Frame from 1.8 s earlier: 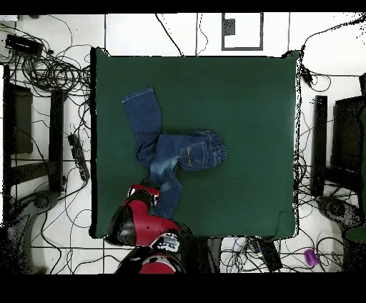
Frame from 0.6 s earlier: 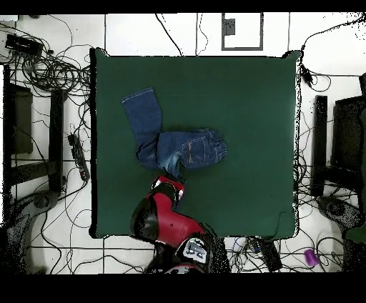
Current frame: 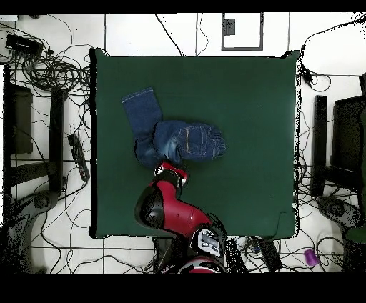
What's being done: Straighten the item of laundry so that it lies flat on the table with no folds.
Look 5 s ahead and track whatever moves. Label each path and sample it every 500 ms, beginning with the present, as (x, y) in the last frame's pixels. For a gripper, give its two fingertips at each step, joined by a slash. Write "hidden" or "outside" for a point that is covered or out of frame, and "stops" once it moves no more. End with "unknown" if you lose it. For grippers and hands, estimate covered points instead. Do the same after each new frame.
blue jeans: (170, 142) (168, 137) (165, 133) (164, 129) stops
gripper: (174, 157)/(184, 162) (169, 146)/(178, 151) (159, 124)/(168, 131) (157, 108)/(165, 116) (155, 113)/(162, 122) (150, 135)/(159, 144) (197, 135)/(207, 143) (203, 140)/(213, 146) (192, 144)/(203, 149) (187, 142)/(197, 148) (188, 138)/(198, 143)

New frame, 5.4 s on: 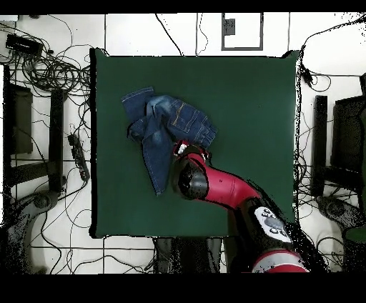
blue jeans: (165, 129) (165, 129) (165, 129) (165, 129) (165, 129) (167, 130) (171, 130) stops
gripper: (188, 138)/(198, 143) (187, 152)/(197, 157) (186, 163)/(196, 167) (176, 164)/(184, 172) (163, 162)/(168, 173) (181, 139)/(185, 150) (222, 127)/(223, 138) (231, 126)/(233, 137) (230, 127)/(231, 138) (228, 127)/(230, 138) (226, 130)/(227, 133)

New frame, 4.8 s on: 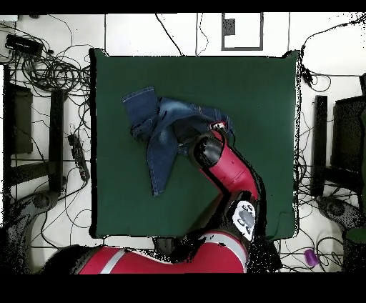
blue jeans: (173, 130) (173, 130) (181, 132) (201, 138) (229, 145) (222, 144) (210, 141) (200, 138) (192, 136) (188, 136) (199, 142)
gripper: (226, 127)/(228, 136) (225, 131)/(225, 131) (230, 132)/(230, 132) (270, 152)/(270, 152) (305, 173)/(305, 173) (275, 168)/(275, 168) (234, 172)/(234, 172) (197, 166)/(197, 166) (175, 160)/(175, 160) (176, 165)/(176, 165) (225, 179)/(225, 179)

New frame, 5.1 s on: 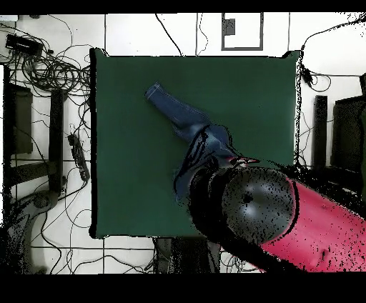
blue jeans: (201, 143) (232, 150) (237, 146) (234, 144) (228, 142) (221, 140) (214, 137) (209, 134) (204, 132) (198, 131) (190, 128)
gripper: (247, 183)/(247, 183) (308, 180)/(308, 180) (314, 162)/(314, 162) (289, 152)/(289, 152) (262, 146)/(262, 146) (230, 147)/(230, 147) (202, 142)/(202, 142) (190, 132)/(190, 132) (178, 122)/(178, 122) (157, 119)/(157, 119) (141, 113)/(141, 113)

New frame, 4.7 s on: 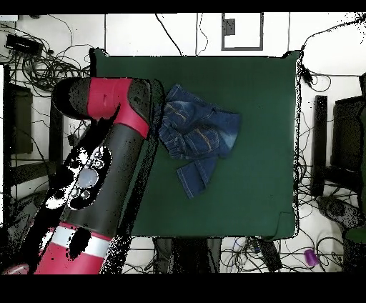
blue jeans: (196, 130) (186, 126) (180, 125) (175, 125) stops
gripper: (152, 117)/(152, 117) (134, 110)/(134, 110) (121, 109)/(121, 109) (119, 104)/(113, 115) (109, 108)/(103, 120) (158, 122)/(152, 137) (237, 122)/(233, 138) (260, 123)/(257, 137) (225, 128)/(226, 140) (202, 141)/(206, 152) (198, 145)/(202, 156)

